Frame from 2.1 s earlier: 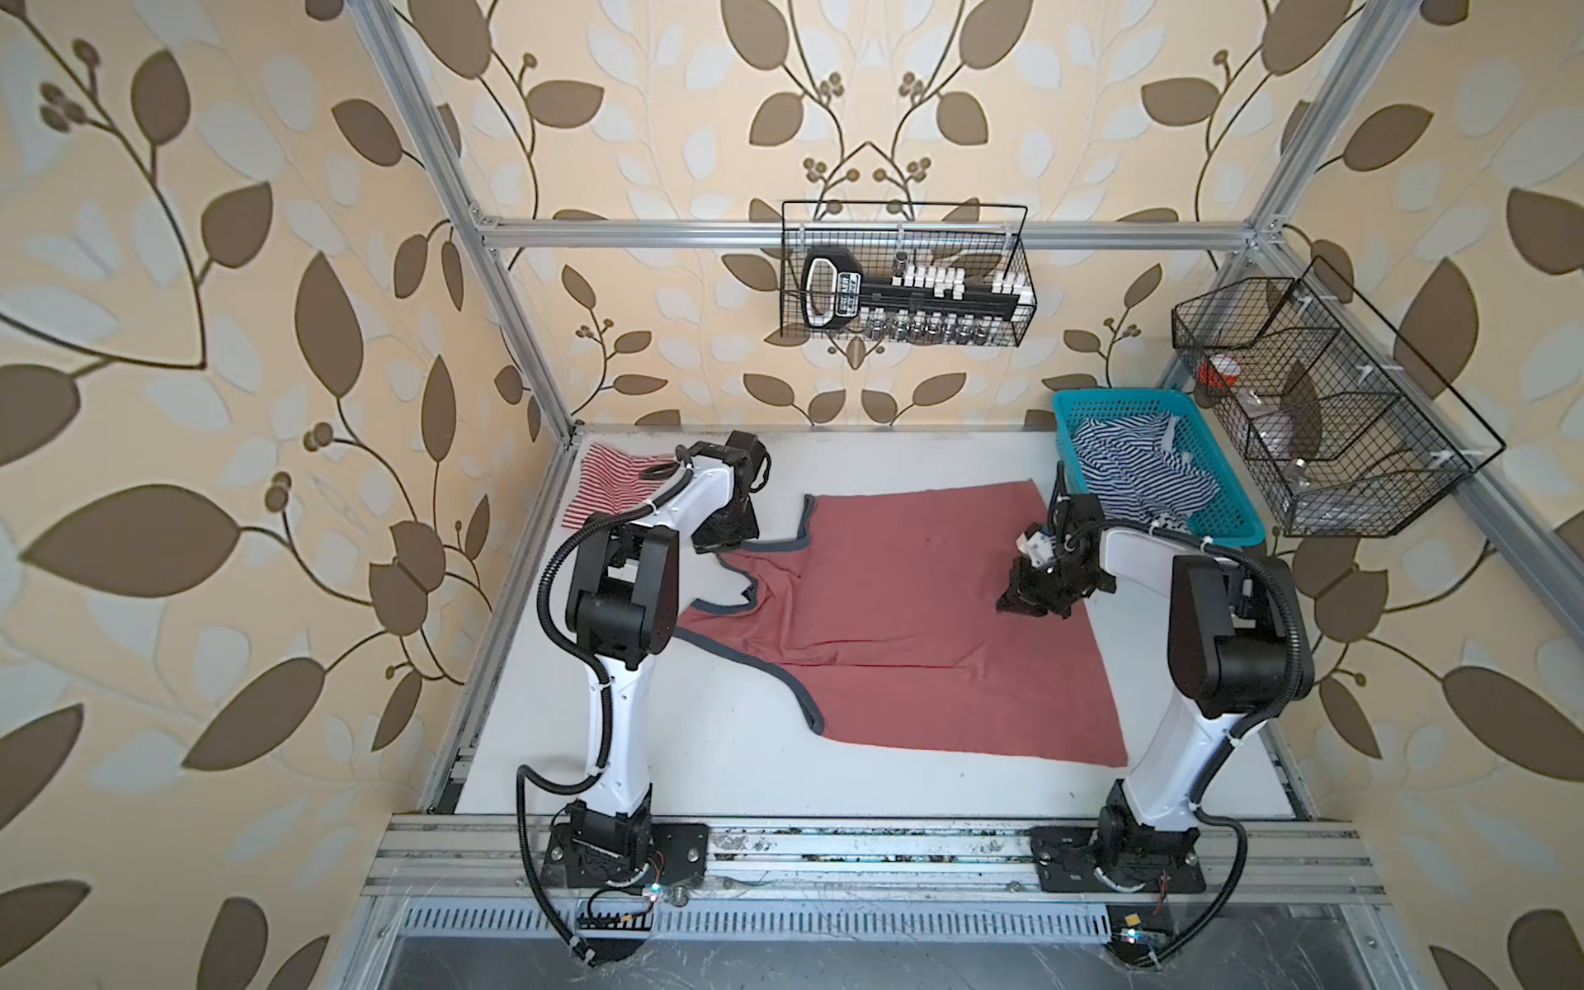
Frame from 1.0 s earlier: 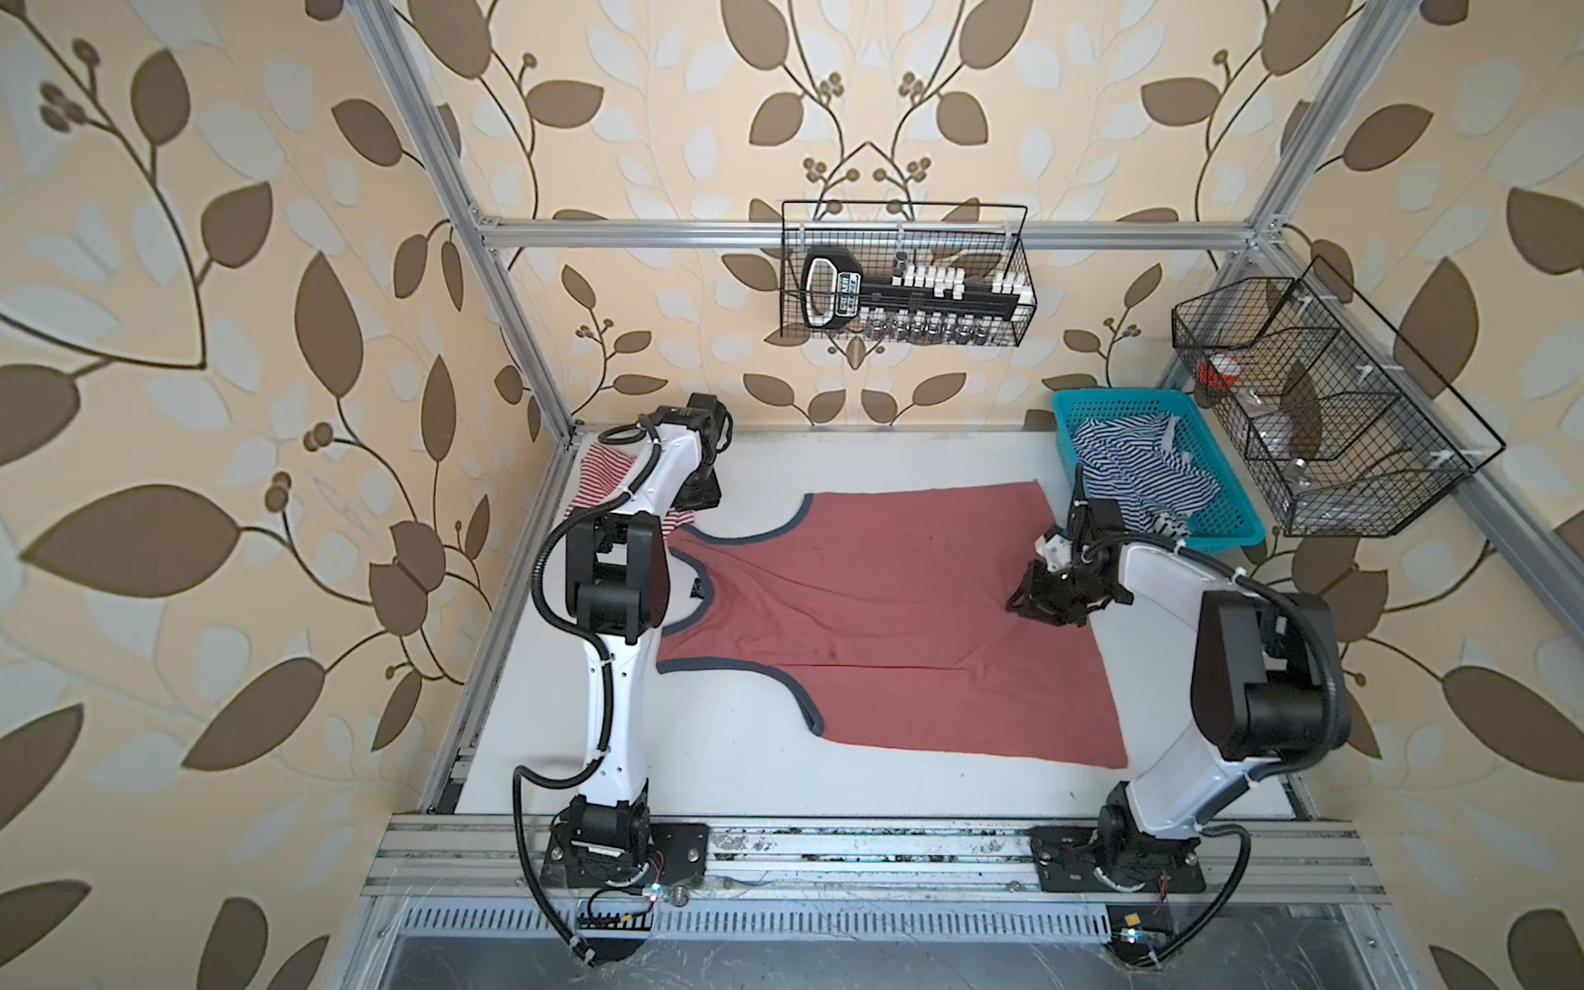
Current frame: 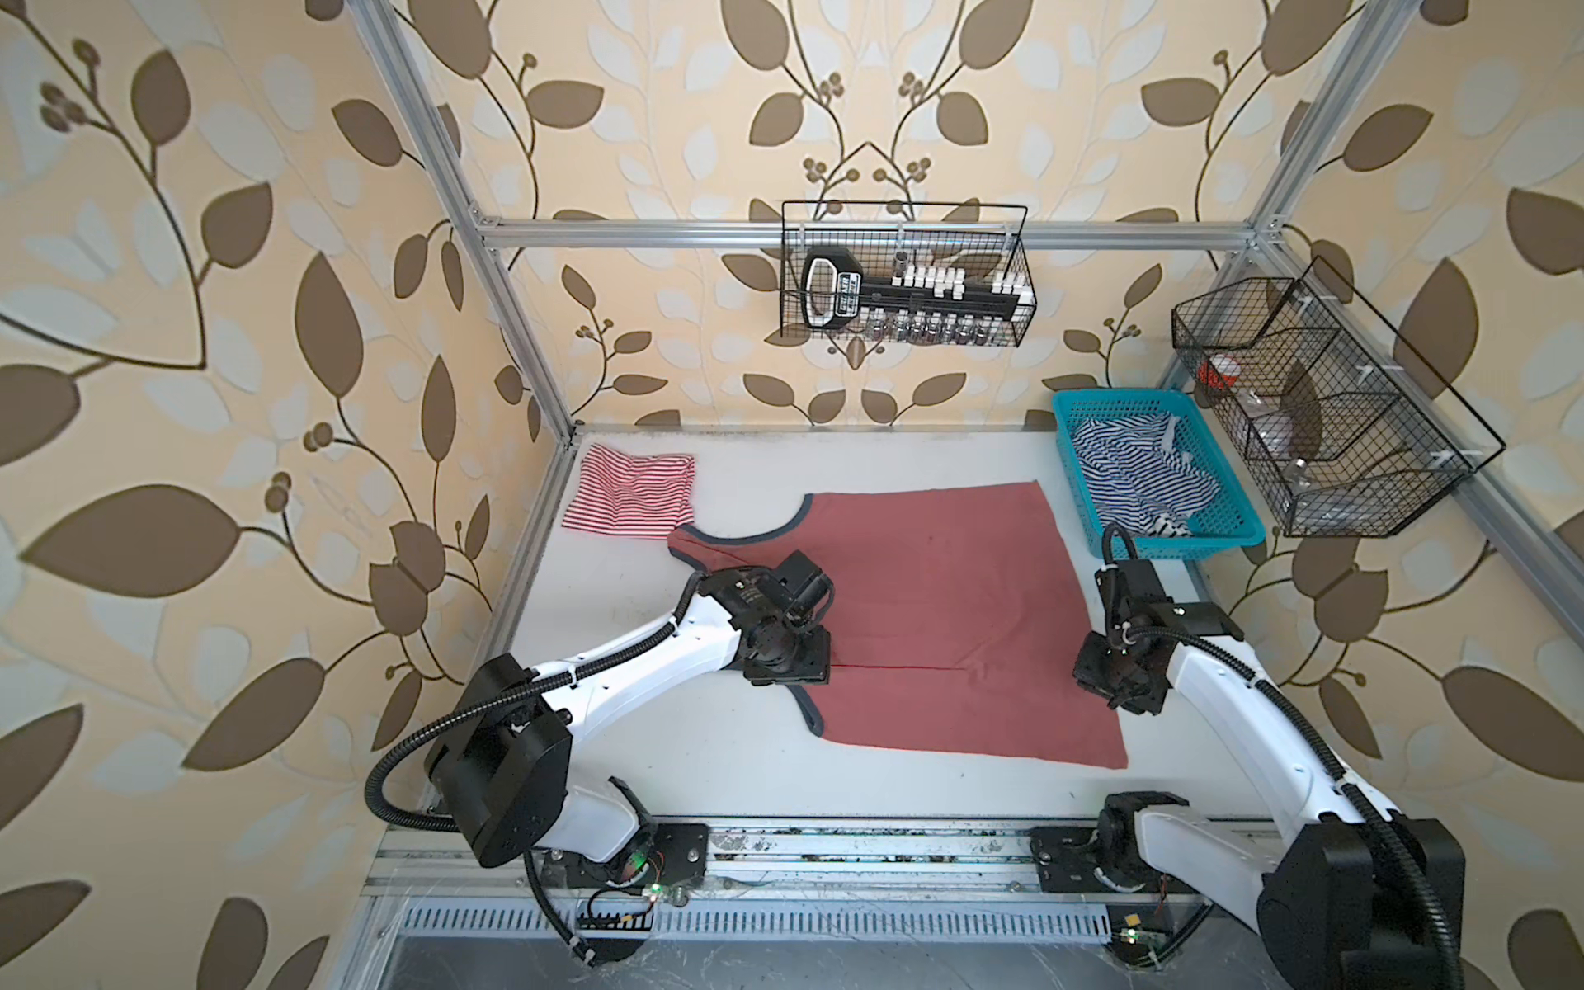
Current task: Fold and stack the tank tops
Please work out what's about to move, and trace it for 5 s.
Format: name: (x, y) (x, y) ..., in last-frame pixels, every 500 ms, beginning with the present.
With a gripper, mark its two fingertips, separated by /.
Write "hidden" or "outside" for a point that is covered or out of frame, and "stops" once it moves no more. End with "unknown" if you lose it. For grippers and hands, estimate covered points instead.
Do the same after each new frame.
robot's left gripper: (787, 673)/(826, 671) (788, 687)/(829, 686) (797, 703)/(837, 704) (796, 726)/(837, 733) (812, 726)/(814, 727) (823, 690)/(824, 690) (816, 633)/(817, 633) (812, 634)/(814, 634) (814, 630)/(816, 630) (801, 619)/(803, 619) (804, 618)/(806, 617)
robot's right gripper: (1088, 684)/(1113, 696) (1092, 718)/(1118, 730) (1083, 742)/(1103, 753) (1087, 744)/(1088, 745) (1084, 726)/(1085, 727) (1073, 700)/(1097, 714) (1063, 718)/(1091, 734) (1068, 739)/(1096, 750) (1059, 742)/(1087, 755) (1050, 759)/(1079, 774) (1061, 756)/(1062, 757)

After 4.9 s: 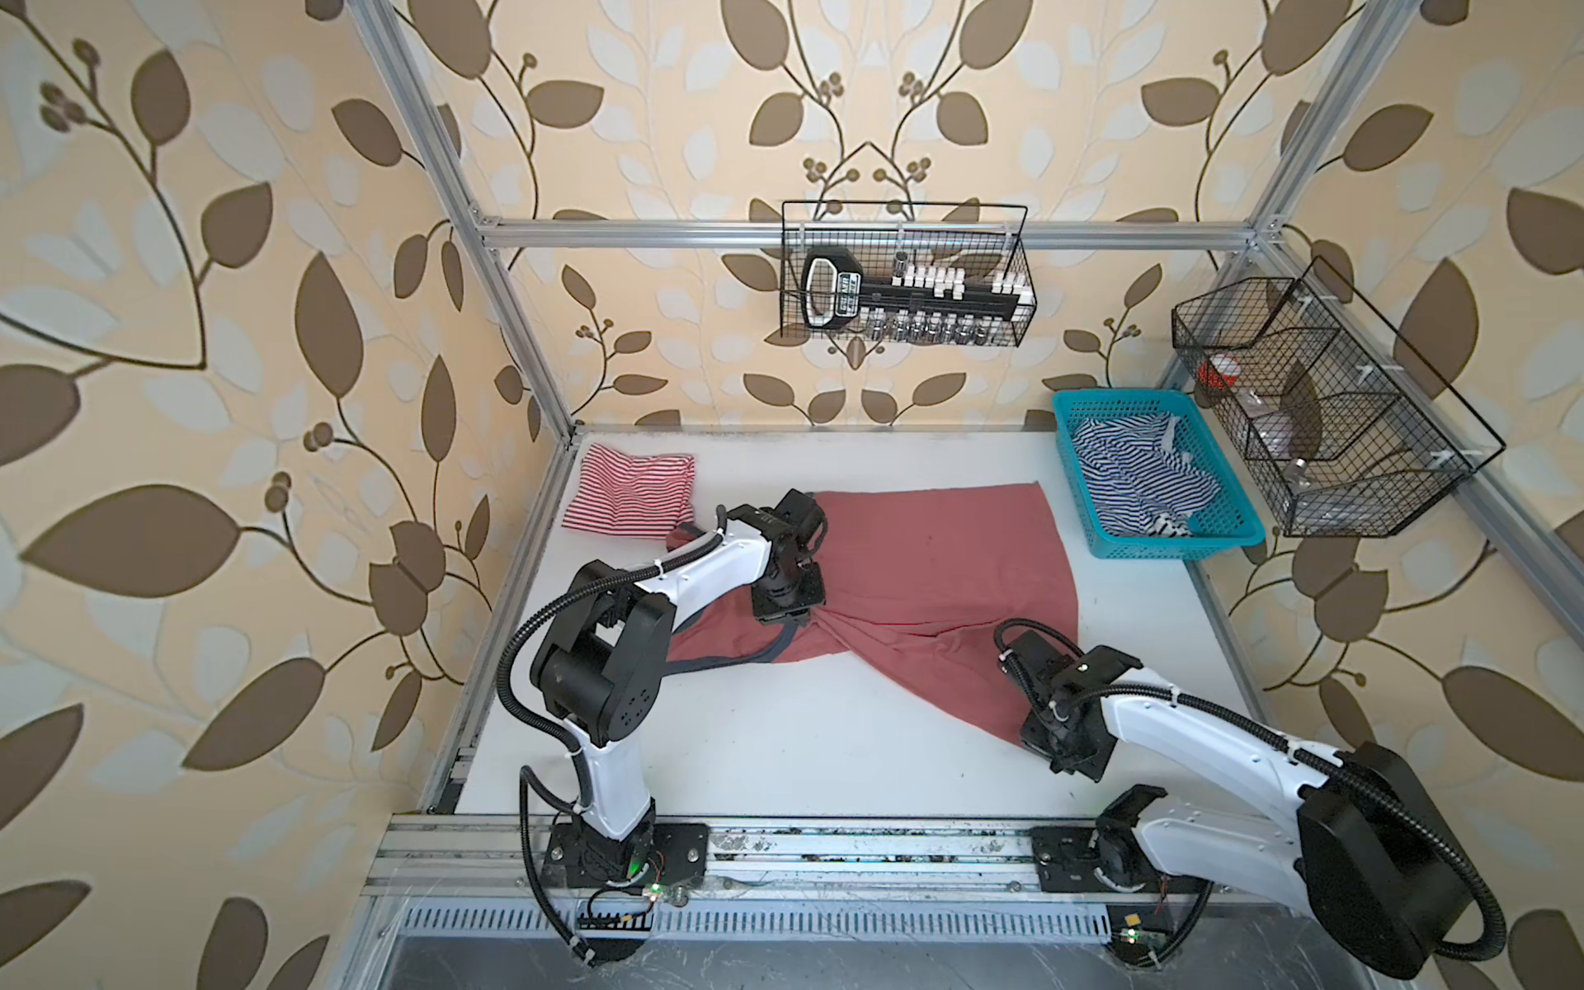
robot's left gripper: (803, 617)/(804, 617) (814, 641)/(815, 641) (789, 677)/(791, 677) (806, 646)/(807, 646) (817, 628)/(819, 628) (815, 606)/(817, 606) (805, 593)/(819, 593) (790, 585)/(803, 584) (825, 635)/(838, 634) (805, 653)/(815, 654) (774, 685)/(787, 686)
robot's right gripper: (1060, 759)/(1061, 759) (1074, 717)/(1075, 718) (1109, 686)/(1110, 687) (1094, 631)/(1095, 631) (1084, 600)/(1085, 600) (1070, 577)/(1071, 577) (1059, 569)/(1074, 574) (1048, 587)/(1049, 588) (1041, 631)/(1041, 632) (1058, 642)/(1059, 642) (1053, 689)/(1053, 690)

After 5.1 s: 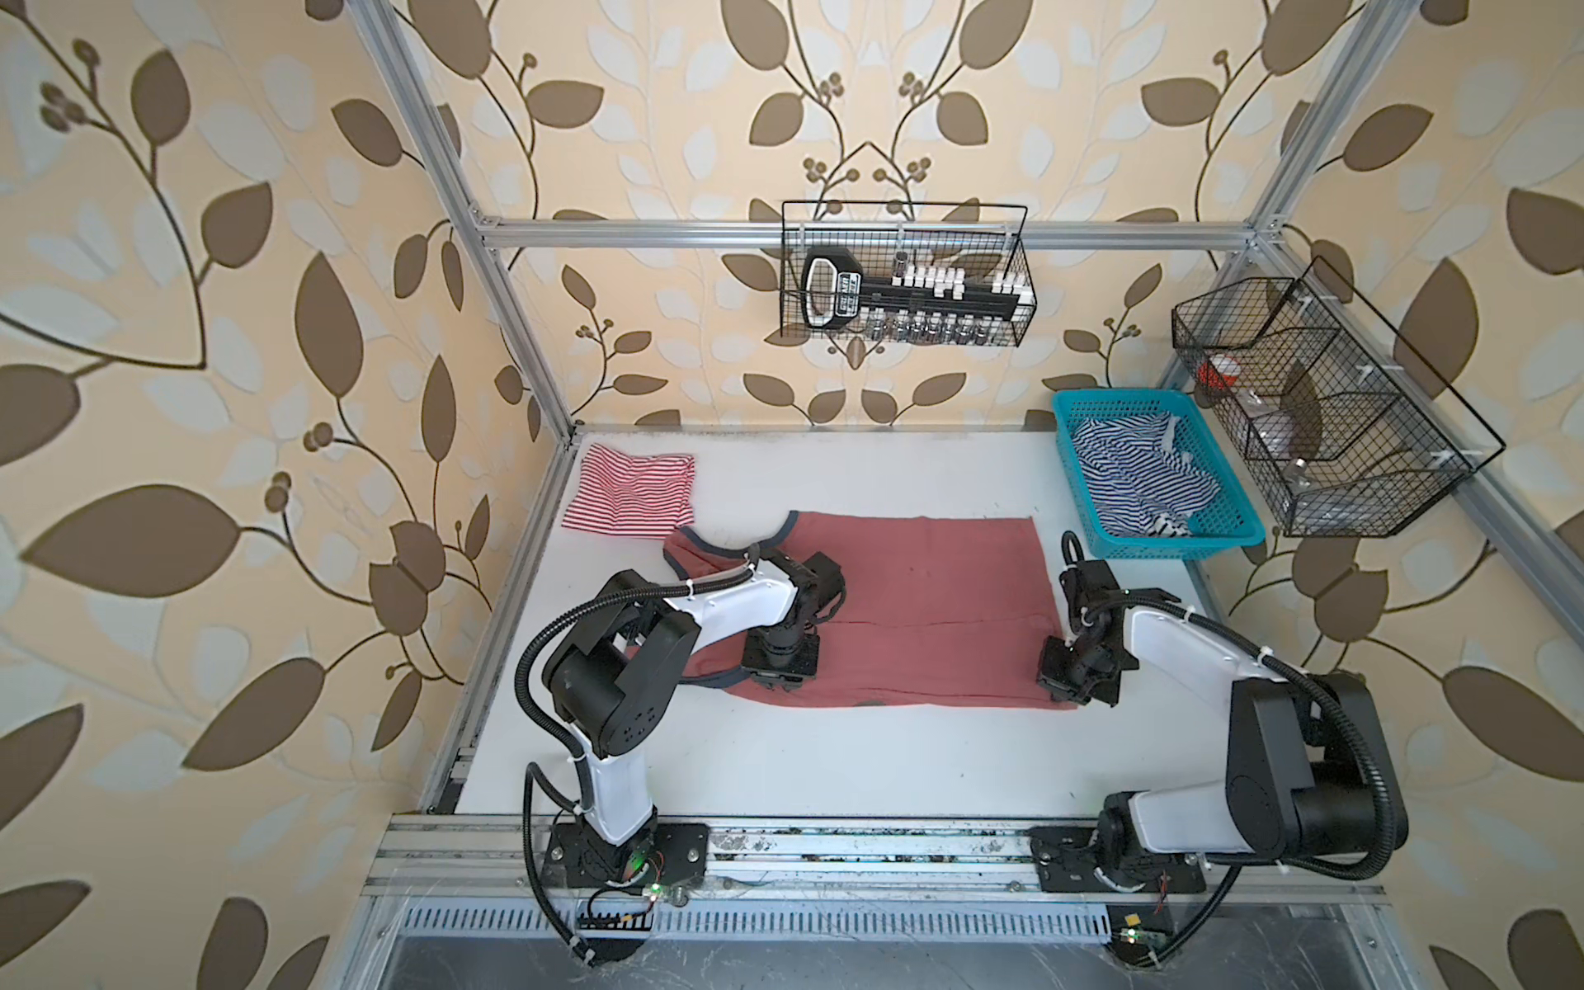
robot's left gripper: (772, 686)/(787, 688) (802, 576)/(827, 575) (788, 515)/(809, 512) (782, 507)/(805, 501) (788, 515)/(810, 509) (795, 513)/(802, 511) stops
robot's right gripper: (1054, 696)/(1055, 696) (1055, 576)/(1064, 580) (1036, 535)/(1050, 541) (1030, 514)/(1044, 520) stops

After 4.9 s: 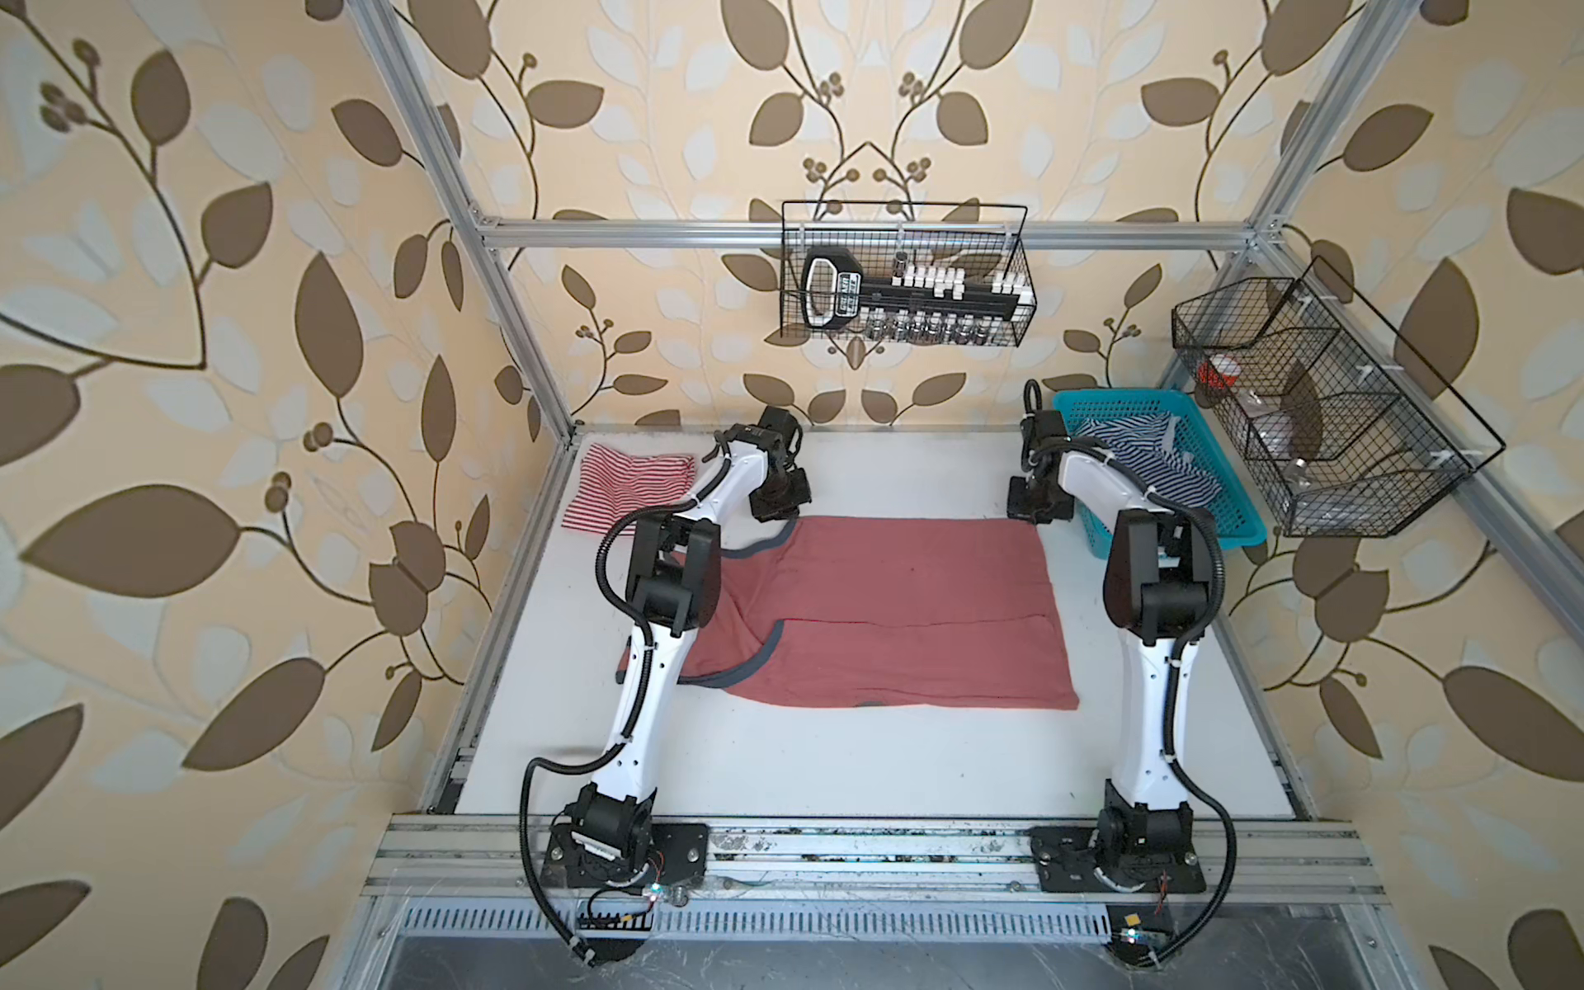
red tank top with grey trim: (874, 614) (872, 612) (866, 618) (859, 626) (851, 634) (849, 636) (849, 637) (854, 637) (869, 632) (883, 626) (901, 608)
robot's left gripper: (794, 514)/(795, 513) (791, 503)/(792, 503) (789, 531)/(791, 530) (794, 560)/(795, 560) (775, 585)/(789, 583) (786, 564)/(803, 561) (807, 598)/(819, 596) (790, 610)/(804, 608) (792, 592)/(802, 591) (810, 594)/(810, 594) (858, 542)/(859, 542)
robot's right gripper: (1032, 516)/(1033, 516) (1039, 512)/(1040, 512) (1046, 543)/(1047, 543) (1059, 563)/(1060, 563) (1065, 590)/(1066, 590) (1061, 581)/(1082, 586) (1013, 610)/(1014, 610) (1025, 620)/(1026, 620) (1007, 609)/(1009, 610) (1019, 615)/(1023, 616) (1041, 632)/(1046, 634)

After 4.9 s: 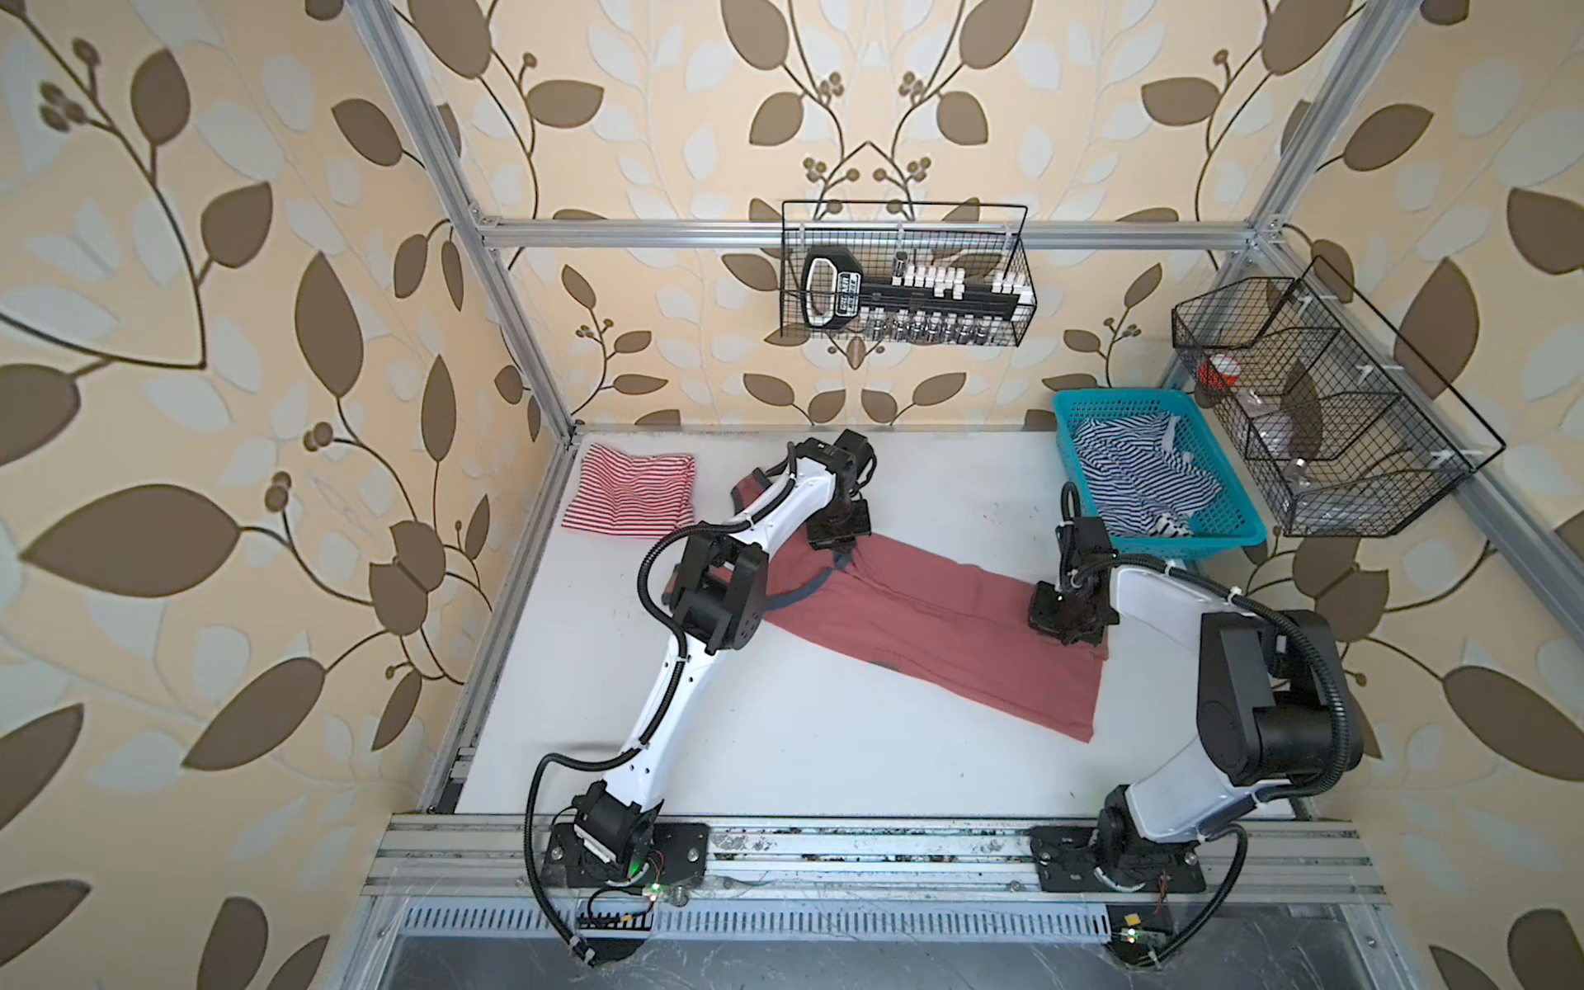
red tank top with grey trim: (901, 609) (899, 604) (889, 604) (872, 610) stops
robot's left gripper: (849, 552)/(849, 551) (877, 510)/(877, 510) (886, 502)/(886, 502) (889, 516)/(897, 514) (870, 459)/(893, 457) (796, 606)/(823, 604) (782, 755)/(816, 756) (795, 781)/(834, 779) (810, 784)/(828, 782) (826, 796)/(827, 796) (807, 786)/(808, 785)
robot's right gripper: (1041, 630)/(1046, 631) (1009, 651)/(1020, 655) (944, 696)/(958, 701) (899, 729)/(913, 734) (886, 699)/(903, 704) (948, 721)/(972, 726) (969, 758)/(995, 762) (959, 765)/(984, 770) (960, 773)/(973, 775) stops

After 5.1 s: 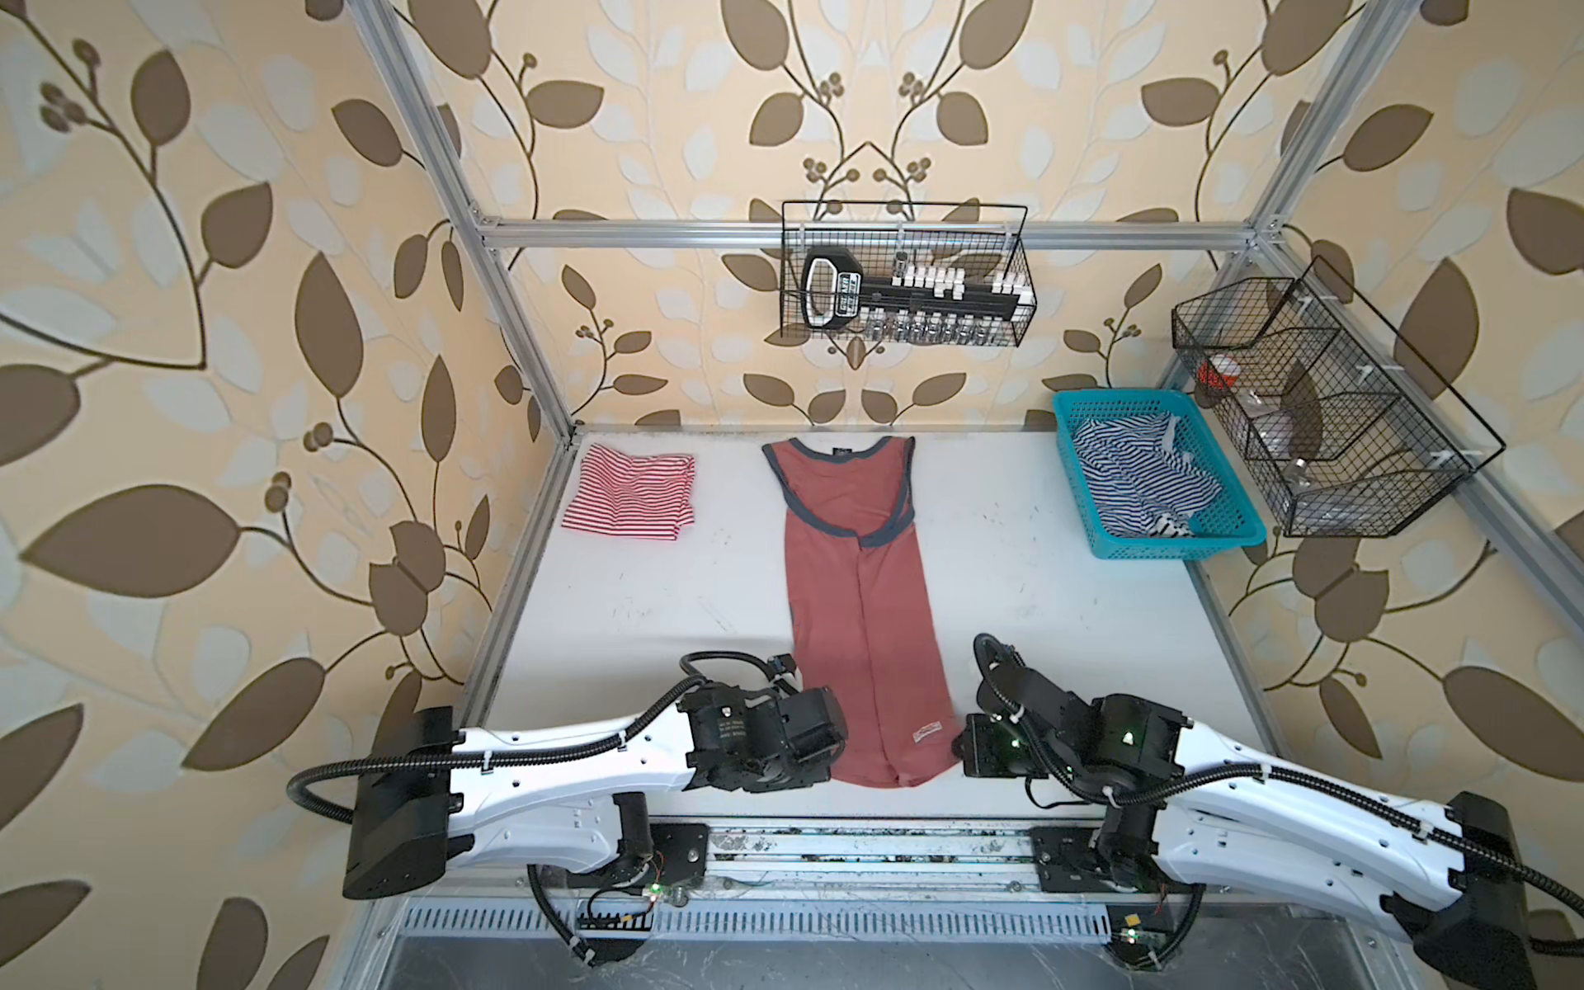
red tank top with grey trim: (859, 611) (856, 569) (854, 557) (854, 549) stops
robot's left gripper: (809, 759)/(810, 759) (798, 656)/(799, 656) (795, 601)/(796, 601) (798, 571)/(798, 571) (792, 566)/(793, 566) (780, 560)/(791, 555) (788, 540)/(803, 529) (760, 528)/(772, 514) (769, 600)/(792, 590) (767, 645)/(794, 634) (782, 643)/(794, 638)
robot's right gripper: (956, 749)/(956, 749) (953, 663)/(954, 663) (928, 596)/(929, 596) (918, 558)/(919, 558) (916, 558)/(916, 558) (907, 550)/(914, 553) (904, 529)/(916, 537) (924, 520)/(936, 530) (921, 619)/(945, 626) (912, 643)/(937, 648) (909, 645)/(921, 648)

